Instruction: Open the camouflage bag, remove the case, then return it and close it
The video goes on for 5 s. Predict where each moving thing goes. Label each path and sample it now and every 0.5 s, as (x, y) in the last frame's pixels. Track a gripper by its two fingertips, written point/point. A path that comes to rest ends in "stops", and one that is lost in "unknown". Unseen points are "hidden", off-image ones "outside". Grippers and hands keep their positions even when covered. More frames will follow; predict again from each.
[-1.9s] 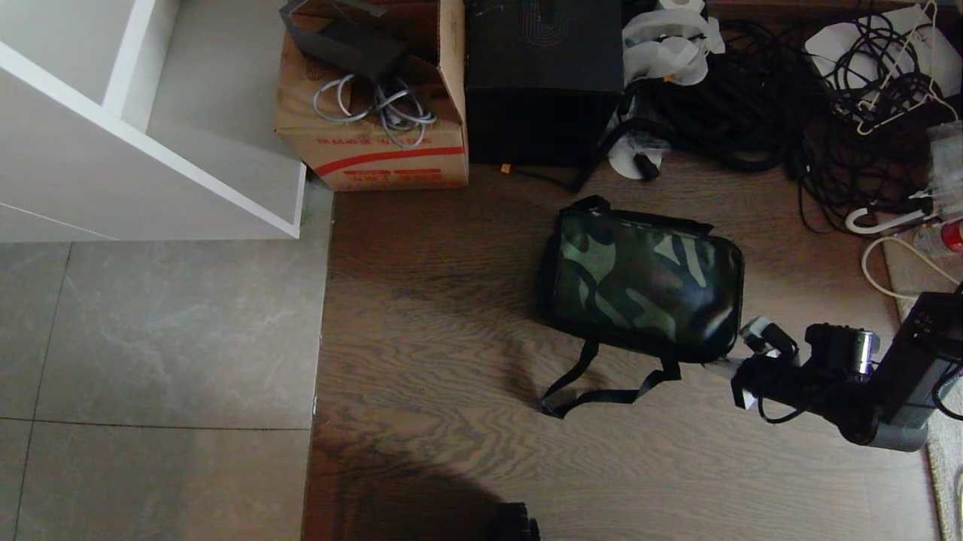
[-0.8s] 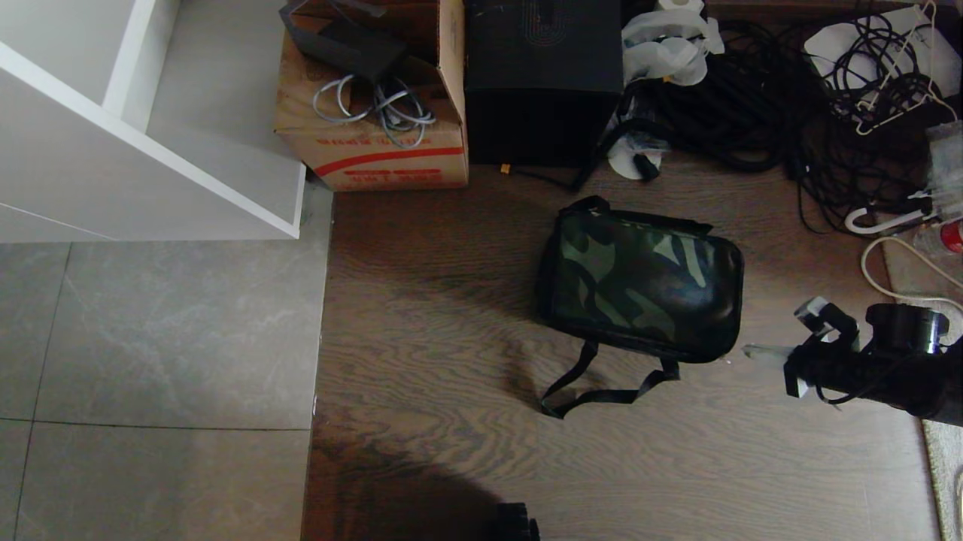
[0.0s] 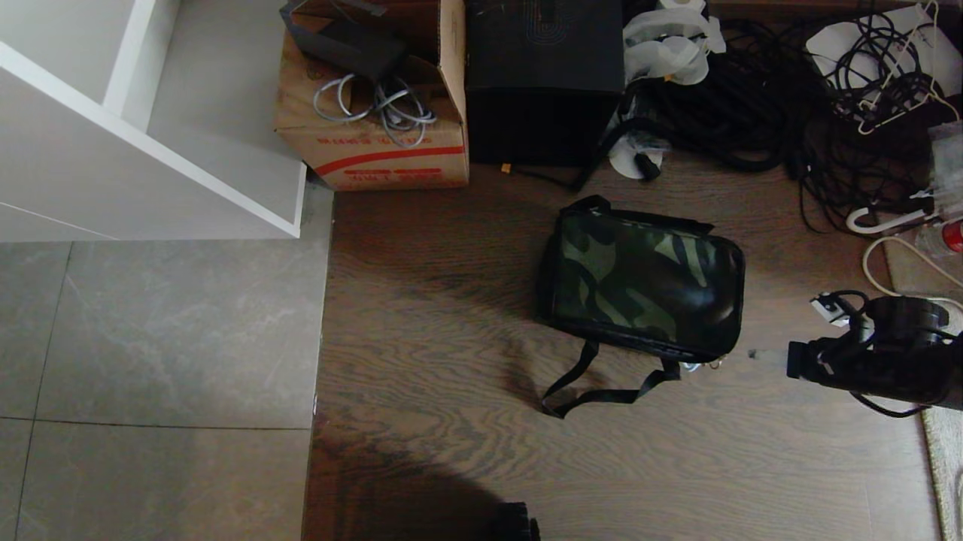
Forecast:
robot's right gripper: (759, 345)/(760, 345) (745, 352)/(746, 353) (742, 360)/(743, 360) (761, 387)/(762, 386) (734, 399)/(734, 399) (725, 400)/(733, 381) (719, 395)/(735, 361) (707, 388)/(725, 348) (701, 375)/(718, 338) (705, 356)/(706, 353) (708, 358)/(709, 357)

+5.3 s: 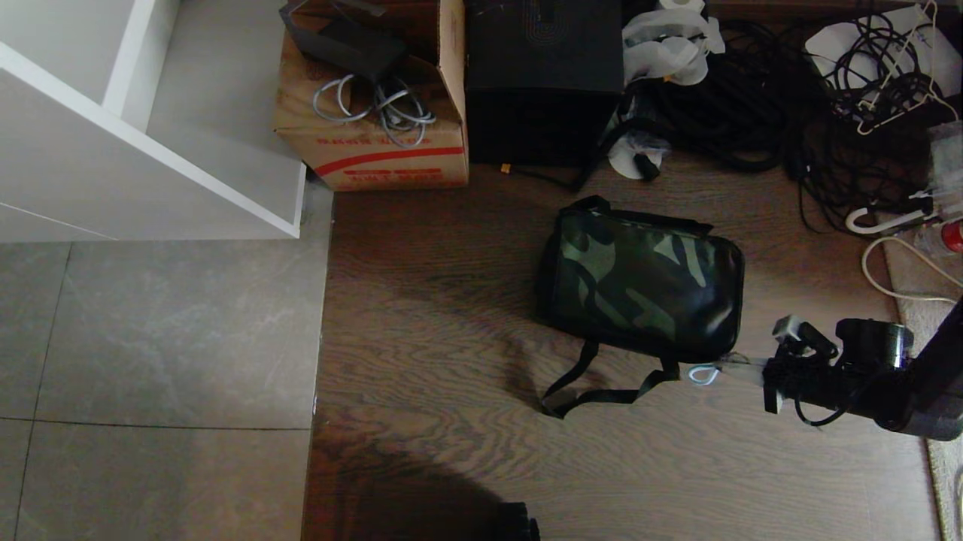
robot's right gripper: (721, 359)/(722, 358) (749, 354)/(750, 353) (764, 337)/(765, 336) (765, 309)/(766, 309) (763, 279)/(764, 278) (766, 247)/(767, 247) (749, 233)/(750, 233) (745, 230)/(751, 230) (760, 266)/(779, 263) (784, 303)/(797, 312) (763, 291)/(778, 320)

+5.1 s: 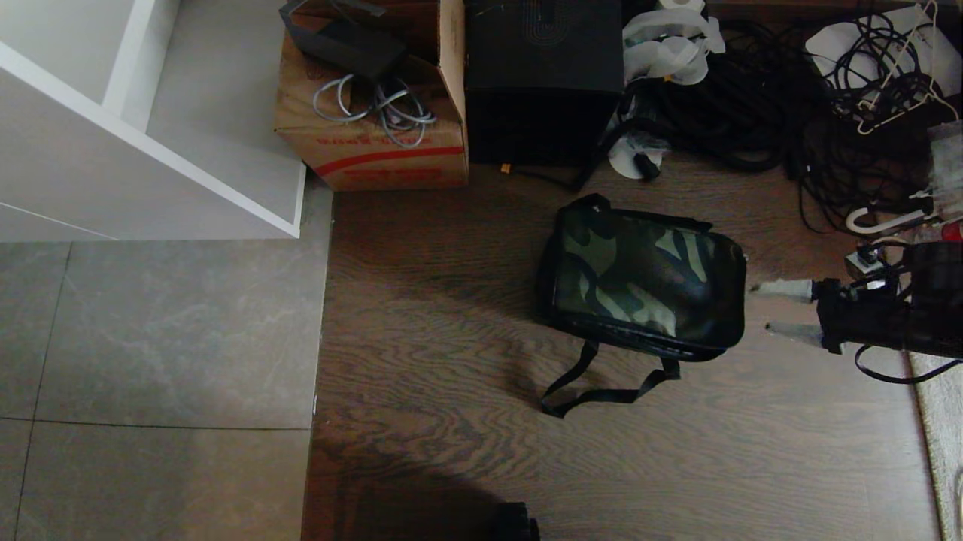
camouflage bag: (640, 284) (640, 284) (640, 286) (645, 282) (643, 277) (647, 261) (648, 254) (650, 243) (652, 233) (652, 233) (641, 256)
robot's right gripper: (757, 284)/(774, 315) (724, 278)/(743, 313) (714, 256)/(729, 301) (737, 232)/(743, 269) (747, 238)/(748, 240) (765, 200)/(765, 202) (775, 185)/(775, 186) (766, 190)/(770, 194) (768, 158)/(785, 171) (774, 163)/(793, 183) (846, 125)/(875, 143)

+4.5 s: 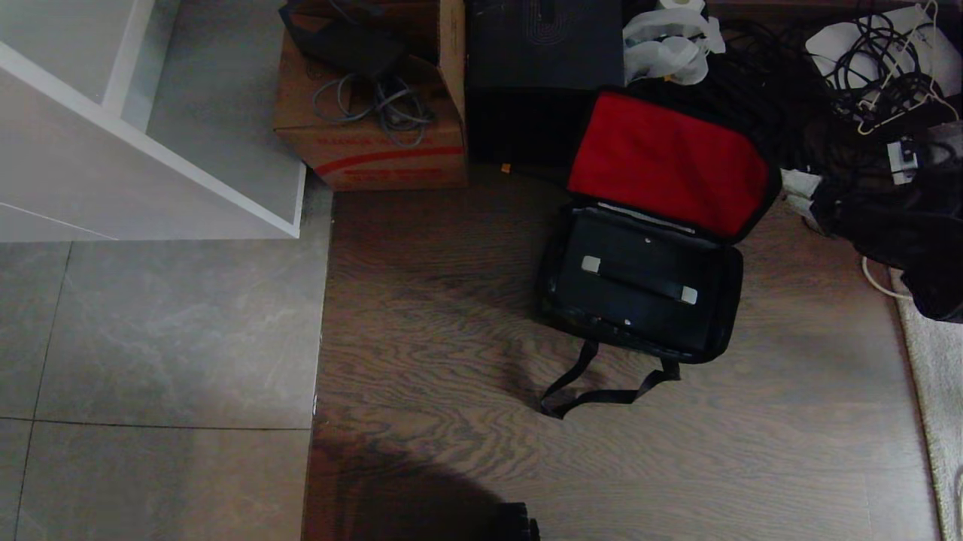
camouflage bag: (652, 233) (640, 258) (638, 269) stops
robot's right gripper: (775, 165)/(795, 185) (851, 122)/(881, 141) (891, 161)/(906, 175) (909, 301)/(910, 301) (936, 517)/(938, 516) outside outside stops

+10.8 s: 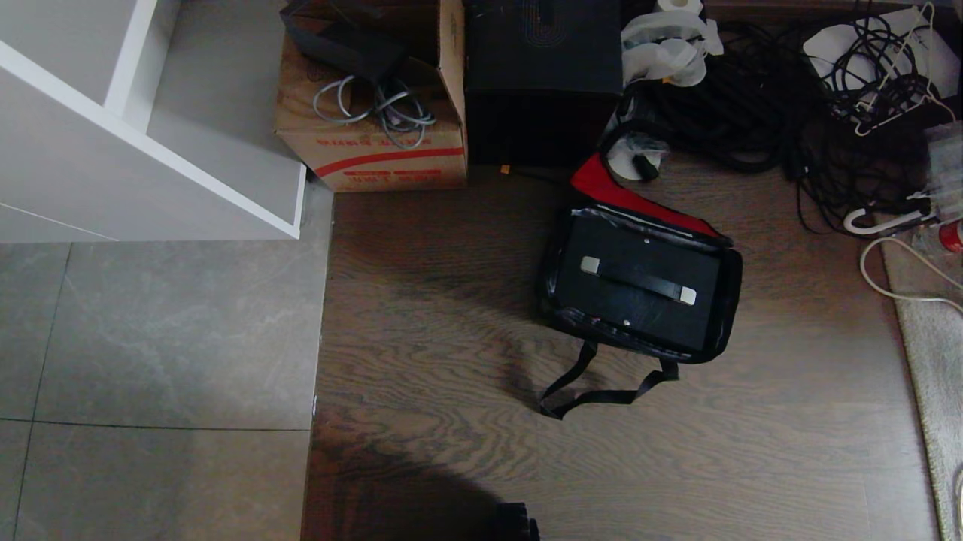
camouflage bag: (638, 270) (638, 270) (638, 270) (637, 272) (628, 289) (620, 304) (615, 316) stops
robot's right gripper: outside outside outside outside outside outside outside outside outside (912, 365)/(913, 365) (714, 309)/(718, 311)

